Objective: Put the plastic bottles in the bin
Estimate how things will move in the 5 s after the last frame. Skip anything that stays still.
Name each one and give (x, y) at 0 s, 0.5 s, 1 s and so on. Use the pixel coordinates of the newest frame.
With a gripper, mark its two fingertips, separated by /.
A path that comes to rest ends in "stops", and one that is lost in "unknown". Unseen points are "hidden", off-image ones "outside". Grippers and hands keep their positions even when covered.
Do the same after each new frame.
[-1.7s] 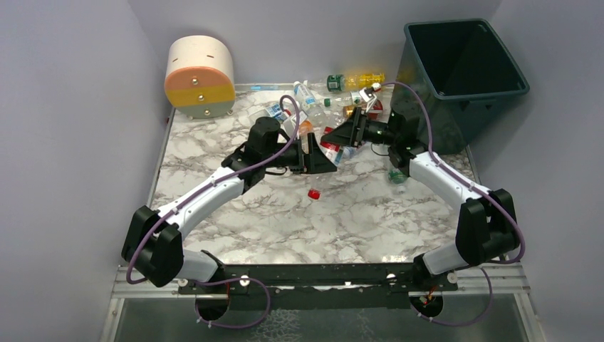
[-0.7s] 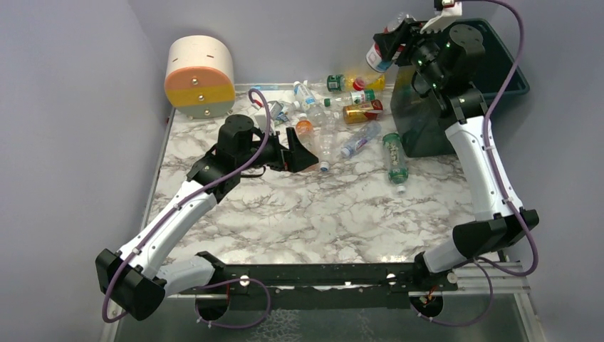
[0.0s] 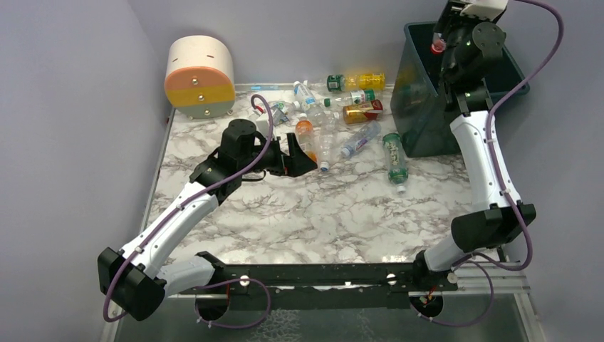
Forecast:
red-capped bottle with red label: (442, 33) (444, 59) (446, 85) hidden (446, 90) stops
left gripper: (317, 166)/(292, 134) (317, 168)/(294, 136) (317, 170)/(296, 138) (319, 160)/(305, 129) (319, 150)/(303, 137) (315, 151)/(294, 151) (311, 158)/(288, 158) (311, 152)/(292, 144) (313, 163)/(293, 148) stops
right gripper: (435, 26)/(451, 21) (429, 36)/(447, 19) (422, 46)/(443, 17) (386, 56)/(410, 56) (347, 101)/(371, 118) (336, 128)/(360, 141) (335, 133)/(360, 145) (334, 134)/(359, 146) (330, 130)/(357, 142) (319, 132)/(343, 137) (307, 134)/(329, 132)

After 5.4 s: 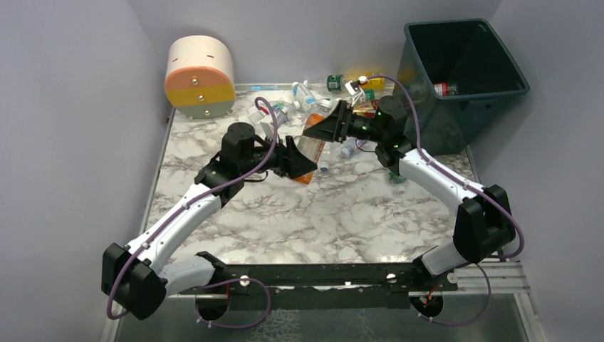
orange drink bottle: (311, 144) (311, 144) (311, 134) (370, 71) (426, 54) (471, 41) hidden hidden hidden hidden hidden
clear unlabelled bottle: (327, 145) (327, 145) (327, 145) (327, 145) (327, 145) (327, 145) (327, 145) (328, 145) (337, 145) (340, 147) (340, 150)
left gripper: (317, 168)/(295, 151) (320, 170)/(296, 151) (317, 169)/(291, 139) (313, 164)/(283, 135) (313, 167)/(284, 138) (315, 168)/(288, 141) (328, 160)/(306, 142) (341, 153)/(323, 143) (341, 147)/(329, 139) (342, 149)/(331, 140) (343, 158)/(329, 149)
right gripper: (303, 133)/(325, 130) (301, 132)/(323, 129) (299, 123)/(322, 121) (363, 55)/(385, 68) (420, 43)/(439, 51) (459, 37)/(476, 41) (426, 52)/(444, 65) (394, 67)/(411, 88) (376, 103)/(394, 122) (370, 114)/(390, 132) (369, 122)/(389, 139)

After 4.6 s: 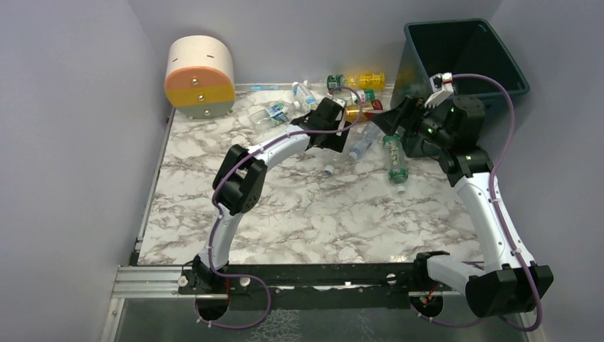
clear unlabelled bottle: (341, 147) (339, 151) (338, 154) (334, 150) (332, 140) (336, 142) (340, 151) (341, 152) (341, 152) (340, 146) (342, 126)
left gripper: (343, 150)/(331, 141) (343, 161)/(329, 152) (342, 172)/(326, 164) (335, 172)/(321, 164) (329, 170)/(316, 159) (334, 174)/(317, 158) (340, 182)/(320, 164) (341, 183)/(320, 164) (343, 185)/(318, 157) (339, 179)/(310, 145) (329, 167)/(297, 134)
right gripper: (369, 116)/(390, 134) (369, 124)/(388, 141) (368, 132)/(387, 147) (368, 134)/(388, 149) (364, 137)/(385, 151) (353, 141)/(378, 155) (339, 142)/(367, 155) (331, 143)/(359, 155) (330, 142)/(359, 154) (331, 134)/(359, 147) (336, 112)/(360, 127)

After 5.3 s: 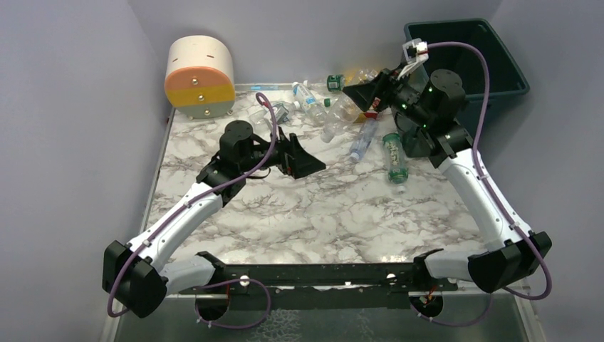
clear unlabelled bottle: (347, 106) (377, 69) (420, 52) (433, 61) (443, 67) (437, 65) hidden hidden (434, 63) stops
left gripper: (327, 166)/(293, 134) (325, 171)/(294, 139) (325, 172)/(294, 139) (324, 172)/(294, 140) (325, 172)/(296, 140) (332, 168)/(307, 135) (344, 159)/(324, 129) (355, 155)/(342, 137) (365, 156)/(355, 145) (363, 157)/(354, 145) (361, 159)/(351, 147)
right gripper: (343, 90)/(364, 108) (376, 44)/(384, 68) (412, 25)/(427, 28) (427, 43)/(441, 25) (437, 58)/(451, 22) (426, 53)/(449, 16) (395, 65)/(411, 87) (380, 107)/(401, 128) (371, 134)/(394, 154) (368, 138)/(390, 157) (367, 139)/(390, 157)

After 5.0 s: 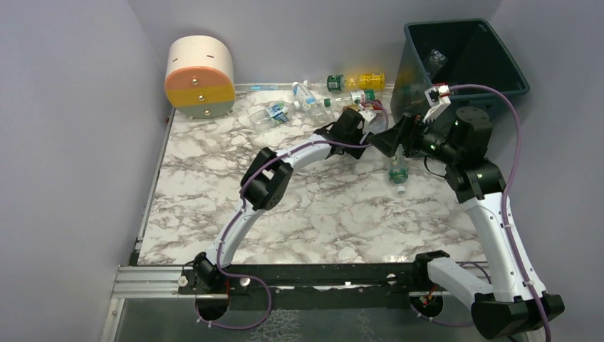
clear bottle with purple label: (365, 138) (364, 138) (364, 139) (365, 138) (364, 136) (360, 137) (348, 139) (336, 144) (331, 142) stops
left gripper: (361, 159)/(351, 147) (357, 161)/(348, 148) (355, 161)/(348, 148) (361, 156)/(353, 145) (357, 154)/(349, 145) (350, 158)/(344, 148) (339, 164)/(333, 153) (331, 167)/(321, 155) (329, 167)/(314, 154) stops
right gripper: (367, 139)/(390, 157) (367, 141)/(389, 158) (366, 142)/(389, 160) (366, 143)/(389, 160) (365, 143)/(389, 161) (364, 144)/(388, 161) (363, 144)/(387, 160) (360, 146)/(385, 161) (356, 153)/(382, 168) (347, 150)/(374, 164) (332, 144)/(358, 156)

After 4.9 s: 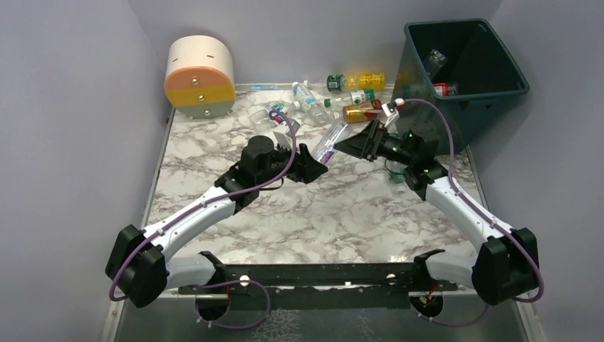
clear bottle with purple label: (328, 144) (328, 145) (330, 146) (333, 143) (347, 106) (403, 62) (444, 55) (464, 55) (457, 61) (446, 67) hidden
left gripper: (328, 169)/(312, 156) (328, 169)/(312, 156) (330, 171)/(313, 156) (333, 169)/(312, 143) (331, 164)/(306, 138) (329, 165)/(303, 139) (328, 167)/(303, 141) (327, 169)/(304, 143) (327, 170)/(304, 144) (330, 171)/(308, 144) (354, 169)/(336, 138)
right gripper: (333, 145)/(360, 158) (325, 136)/(350, 146) (324, 135)/(348, 145) (324, 131)/(347, 141) (339, 88)/(359, 105) (402, 41)/(412, 60) (446, 31)/(455, 50) (466, 30)/(478, 49) (460, 32)/(473, 53) (446, 41)/(461, 62) (418, 48)/(431, 73)

